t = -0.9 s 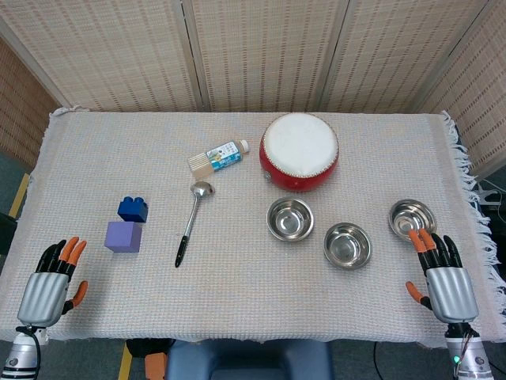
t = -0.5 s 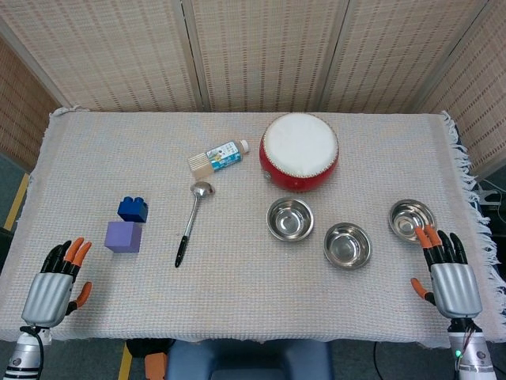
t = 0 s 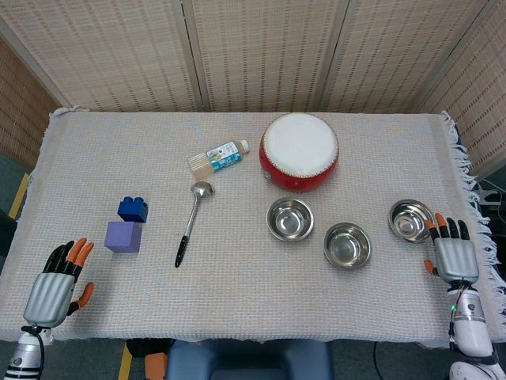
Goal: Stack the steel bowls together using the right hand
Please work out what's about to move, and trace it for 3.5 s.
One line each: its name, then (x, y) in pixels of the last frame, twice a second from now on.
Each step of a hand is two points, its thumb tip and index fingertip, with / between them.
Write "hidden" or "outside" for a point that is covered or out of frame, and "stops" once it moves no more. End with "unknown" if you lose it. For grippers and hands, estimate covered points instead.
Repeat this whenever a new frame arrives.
steel bowl: (412, 220) (414, 221) (393, 216) (323, 203) (290, 218) stops
steel bowl: (347, 245) (347, 245) (347, 245) (347, 245) (347, 245) (347, 245) (347, 245) (332, 232)
right robot hand: (426, 261)/(426, 221) (416, 252)/(418, 224) (390, 243)/(391, 224) (325, 230)/(323, 216) (296, 236)/(281, 203) (356, 263)/(341, 223) (357, 272)/(351, 256) (340, 259)/(336, 246)

